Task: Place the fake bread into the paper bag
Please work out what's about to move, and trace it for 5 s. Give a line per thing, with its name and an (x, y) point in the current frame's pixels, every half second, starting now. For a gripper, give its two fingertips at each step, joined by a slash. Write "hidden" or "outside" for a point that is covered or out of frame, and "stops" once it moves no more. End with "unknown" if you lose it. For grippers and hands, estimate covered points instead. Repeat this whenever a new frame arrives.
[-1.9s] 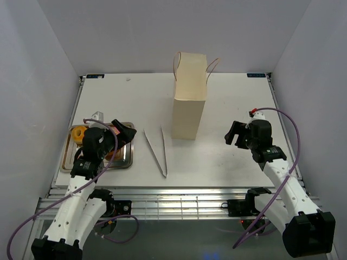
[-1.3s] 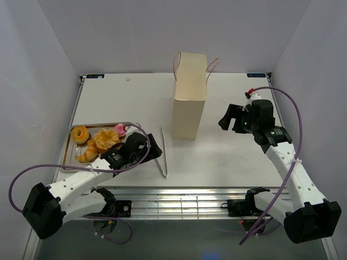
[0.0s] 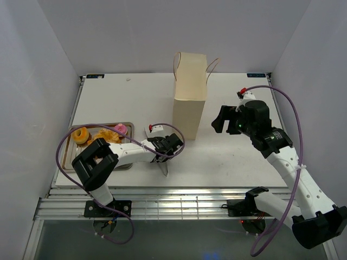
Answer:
metal tongs: (159, 152) (151, 140) (142, 127) (125, 132) (112, 137) stops
robot's left gripper: (155, 156)/(166, 154) (155, 155)/(160, 154) (145, 131)/(150, 130) (119, 131)/(128, 127) (105, 138)/(114, 135) stops
robot's right gripper: (212, 123)/(229, 123) (214, 123)/(231, 123) (214, 121)/(231, 121) (209, 102)/(227, 102) (208, 104)/(226, 103) (208, 104)/(226, 103) (204, 91)/(223, 92) (202, 90)/(216, 91) (200, 80)/(213, 82) (206, 66)/(212, 67) (198, 65)/(198, 65)

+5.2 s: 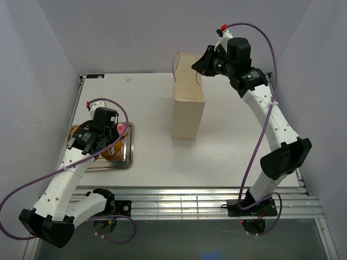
metal tongs: (111, 135) (112, 136) (114, 137) (112, 140) (114, 141) (115, 141) (115, 141) (113, 140) (110, 137) (112, 136) (114, 136)
large orange bread: (110, 145) (110, 145) (110, 145) (110, 146) (110, 146) (110, 146) (111, 146) (112, 144) (117, 138) stops
robot's left gripper: (105, 138)/(114, 135) (105, 138)/(113, 136) (107, 140)/(115, 137) (107, 145)/(115, 142) (108, 147)/(117, 144) (109, 147)/(118, 145) (112, 147)/(117, 145) (110, 144)/(114, 143) (107, 139)/(111, 138) (111, 138)/(114, 137) (114, 140)/(120, 138)
robot's right gripper: (193, 66)/(193, 66) (191, 67)/(191, 67) (192, 69)/(192, 69) (192, 70)/(192, 70) (192, 71)/(193, 71) (192, 71)/(193, 71) (192, 73)/(193, 73) (193, 73)/(193, 73) (193, 73)/(193, 73) (193, 74)/(193, 74) (193, 77)/(193, 77)

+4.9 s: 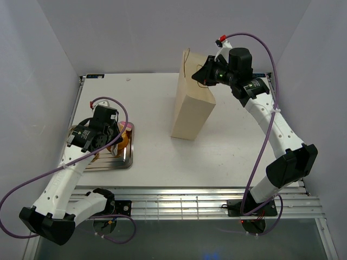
metal tongs: (113, 135) (114, 136) (116, 136) (119, 137) (120, 140) (116, 139) (110, 136) (107, 134) (110, 121) (123, 101) (131, 84)
paper bag: (192, 96) (193, 96) (193, 96) (193, 96) (194, 96) (193, 96) (193, 96) (193, 96) (192, 96) (183, 97) (182, 100)
large orange bread: (117, 139) (117, 139) (116, 140) (115, 141) (115, 140) (115, 139) (116, 136) (114, 132) (122, 112) (143, 89) (159, 67)
pink frosted cake: (126, 127) (126, 127) (126, 127) (126, 127) (126, 127) (125, 129) (123, 132) stops
robot's left gripper: (113, 140)/(119, 138) (113, 142)/(122, 140) (114, 142)/(123, 141) (115, 143)/(125, 142) (117, 145)/(122, 144) (114, 145)/(118, 144) (106, 141)/(110, 139) (104, 138)/(108, 136) (108, 123)/(113, 121) (122, 103)/(126, 102) (130, 87)/(133, 87)
robot's right gripper: (193, 76)/(193, 76) (193, 77)/(193, 77) (193, 76)/(193, 76) (193, 77)/(193, 77) (193, 77)/(193, 77) (193, 77)/(193, 77) (193, 77)/(193, 77) (193, 77)/(193, 77) (193, 76)/(193, 76) (194, 69)/(194, 69) (193, 69)/(193, 69)

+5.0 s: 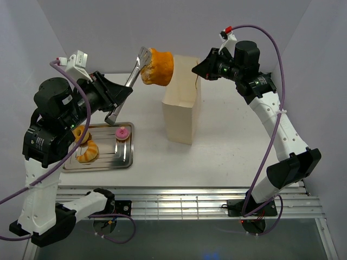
metal tongs: (130, 84) (145, 82) (153, 95) (154, 97) (155, 102) (152, 102) (115, 102) (116, 137) (113, 140) stops
paper bag: (182, 100) (182, 100) (183, 100) (185, 100) (182, 100) (186, 101) (187, 102) (188, 102) (190, 101) stops
large orange bread: (157, 67) (177, 66) (184, 81) (185, 82) (178, 91) (186, 109) (186, 110) hidden hidden hidden hidden
robot's left gripper: (128, 89)/(131, 88) (143, 86)/(145, 85) (151, 99)/(153, 98) (153, 103)/(155, 102) (152, 106)/(155, 106) (149, 107)/(153, 106) (113, 105)/(119, 104) (114, 141)/(120, 139) (110, 146)/(118, 142) (107, 143)/(115, 138) (108, 144)/(116, 139)
robot's right gripper: (193, 69)/(193, 69) (193, 69)/(193, 69) (194, 69)/(194, 69) (195, 70)/(195, 70) (195, 70)/(195, 70) (196, 70)/(196, 70) (196, 72)/(197, 72) (197, 73)/(197, 73) (197, 76)/(198, 76) stops

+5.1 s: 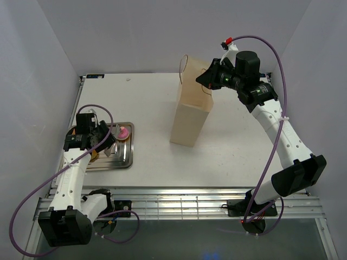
metal tongs: (112, 140) (113, 142) (116, 143) (115, 142) (112, 135) (119, 109) (135, 87) (146, 100) (157, 108) stops
pink frosted cake: (123, 133) (123, 133) (123, 131) (123, 129) (118, 119) (133, 87) (158, 56) (174, 70) (187, 85) (188, 90) hidden
robot's left gripper: (108, 145)/(116, 140) (110, 148)/(118, 143) (112, 148)/(120, 143) (115, 145)/(118, 143) (111, 138)/(113, 136) (119, 116)/(121, 115) (133, 92)/(135, 91) (143, 106)/(145, 106) (153, 115)/(155, 114) (153, 114)/(157, 113) (153, 113)/(157, 112)
robot's right gripper: (197, 79)/(197, 79) (197, 78)/(197, 78) (197, 78)/(197, 78) (197, 78)/(197, 78) (197, 78)/(197, 78) (198, 78)/(198, 78) (198, 76)/(198, 76) (201, 74)/(201, 74) stops

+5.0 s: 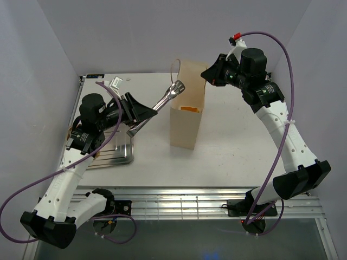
metal tongs: (158, 107) (138, 89) (115, 104) (92, 114) (90, 125) (91, 128) (92, 129) (92, 132) (92, 133) (92, 133) (91, 131)
robot's left gripper: (153, 113)/(157, 112) (133, 96)/(138, 96) (108, 106)/(115, 102) (86, 121)/(93, 116) (87, 133)/(94, 128) (88, 136)/(95, 131) (89, 136)/(96, 131) (89, 137)/(96, 132) (90, 137)/(95, 134) (91, 136)/(95, 133) (90, 134)/(94, 131)

